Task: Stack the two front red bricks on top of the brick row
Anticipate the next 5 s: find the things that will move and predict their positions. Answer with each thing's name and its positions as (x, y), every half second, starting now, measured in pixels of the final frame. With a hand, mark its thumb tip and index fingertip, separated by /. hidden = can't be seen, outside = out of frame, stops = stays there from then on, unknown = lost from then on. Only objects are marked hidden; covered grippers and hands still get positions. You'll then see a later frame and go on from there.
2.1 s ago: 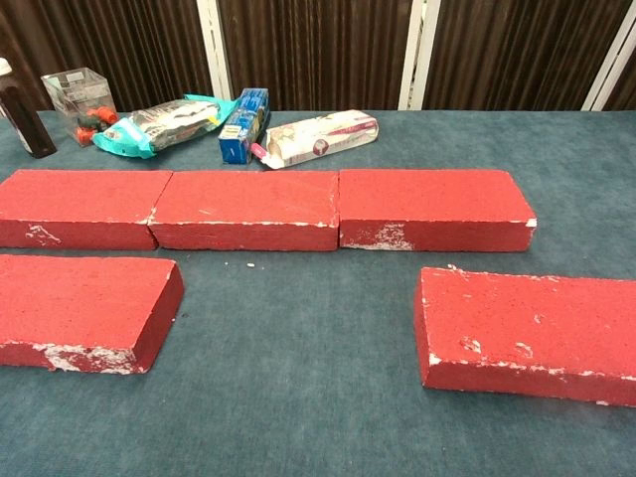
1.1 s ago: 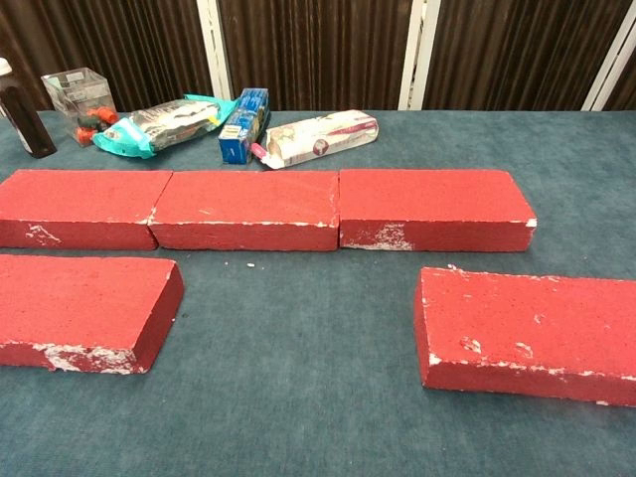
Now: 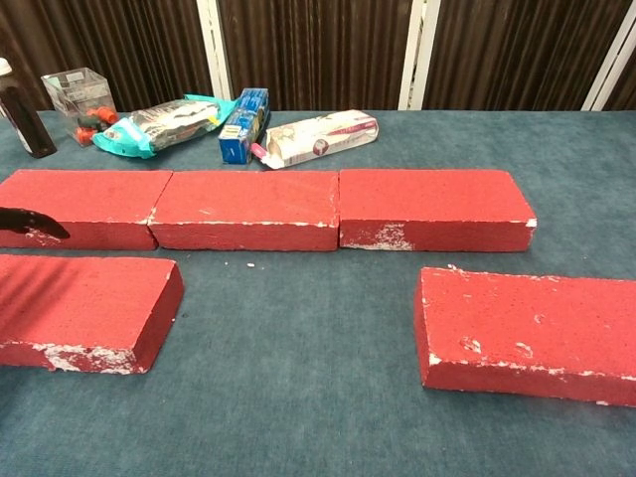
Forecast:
red brick with white patch: (48, 312) (48, 312) (48, 312) (48, 312) (48, 312) (47, 310) (38, 308) (27, 294) (47, 240) (106, 181) (179, 134)
left robot hand: (0, 342)/(68, 236) (6, 345)/(88, 240) (14, 348)/(91, 247) (20, 349)/(92, 250) (19, 351)/(86, 253) (16, 348)/(81, 251) (6, 346)/(73, 253) (0, 333)/(58, 241) (10, 274)/(75, 186) (77, 207)/(130, 130) (177, 151)/(196, 87)

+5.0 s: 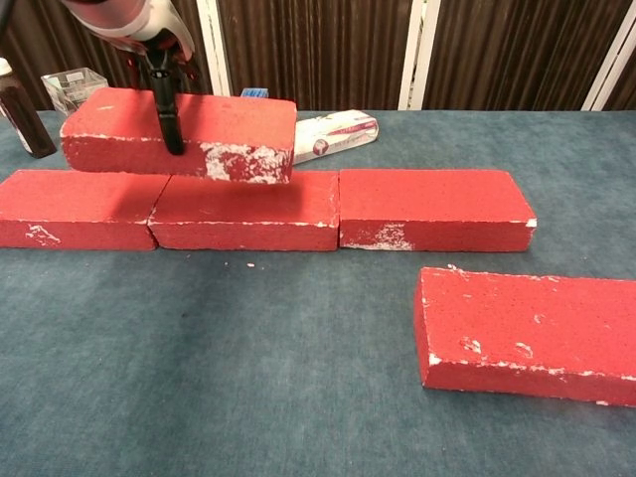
red brick with white patch: (179, 134) (164, 156) (158, 171) (160, 179) stops
left robot hand: (177, 151)/(196, 87) (163, 172)/(184, 118) (155, 186)/(180, 132) (148, 189)/(177, 140) (142, 191)/(171, 142) (136, 192)/(166, 142) (140, 165)/(173, 107) (64, 113)/(114, 17) outside outside outside
right robot hand: outside outside outside outside outside outside outside outside outside (634, 328)/(622, 207) (634, 376)/(544, 249)

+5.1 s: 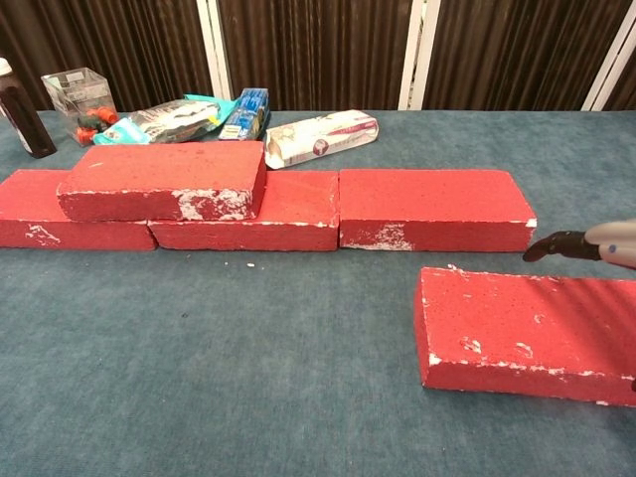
red brick with chipped edges: (550, 335) (550, 335) (549, 334) (546, 332) (531, 317) (477, 218) (422, 173) (399, 164) (386, 167) (371, 174) (360, 176)
right robot hand: (633, 387)/(526, 258) (620, 388)/(523, 266) (610, 393)/(516, 272) (600, 392)/(507, 272) (577, 376)/(496, 256) (513, 266)/(444, 158) (451, 212)/(396, 122) (425, 195)/(380, 118) (410, 196)/(370, 123) (395, 203)/(356, 131) (382, 204)/(346, 133)

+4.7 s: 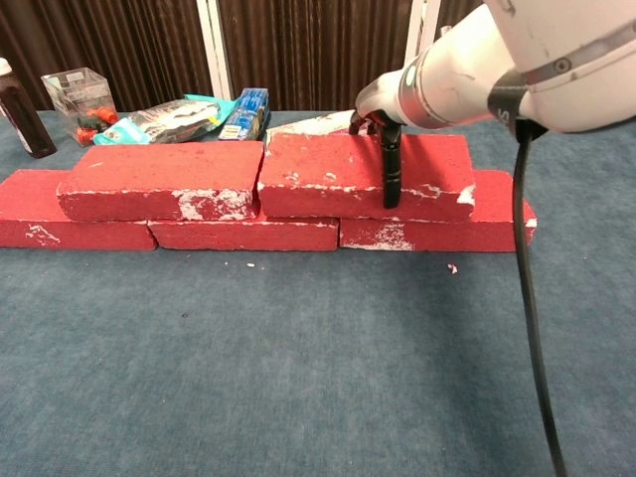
red brick with white patch: (162, 182) (159, 181) (151, 180) (150, 180) (148, 180) (144, 180) stops
red brick with chipped edges: (367, 177) (355, 175) (344, 178) (342, 177) (344, 174) (336, 177) stops
right robot hand: (391, 206)/(353, 134) (377, 203)/(342, 132) (368, 206)/(333, 136) (365, 205)/(332, 135) (367, 201)/(334, 131) (359, 205)/(326, 135) (361, 204)/(325, 134) (359, 206)/(323, 135) (356, 204)/(322, 133) (344, 200)/(311, 125) (392, 168)/(357, 86)

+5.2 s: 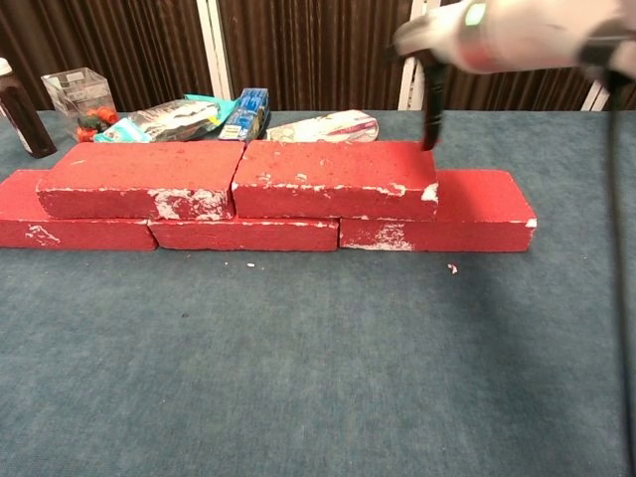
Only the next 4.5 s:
right robot hand: (427, 148)/(391, 62) (479, 157)/(439, 75) (462, 178)/(422, 103) (446, 184)/(406, 110) (442, 185)/(400, 111) (440, 184)/(397, 110) (443, 170)/(401, 89) (509, 165)/(467, 42) outside outside

